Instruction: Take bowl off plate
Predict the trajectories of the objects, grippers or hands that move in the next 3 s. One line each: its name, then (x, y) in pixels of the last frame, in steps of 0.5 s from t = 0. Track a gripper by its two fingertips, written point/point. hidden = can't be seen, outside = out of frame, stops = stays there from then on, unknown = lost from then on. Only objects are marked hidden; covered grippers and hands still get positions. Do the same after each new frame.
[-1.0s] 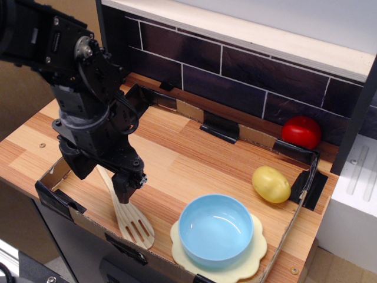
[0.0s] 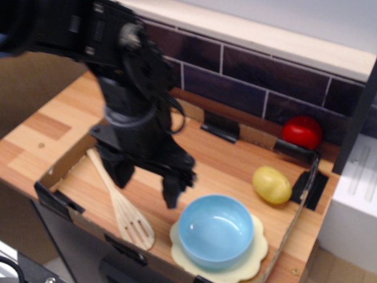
light blue bowl: (216, 231) (216, 231) (216, 231) (215, 211) (190, 170) (171, 146) (161, 139)
black robot gripper: (121, 187)/(171, 207) (160, 212)/(205, 233) (176, 222)/(199, 233) (174, 204)/(186, 208) (150, 167)/(160, 170) (135, 148)/(145, 149) (127, 143)/(138, 144)

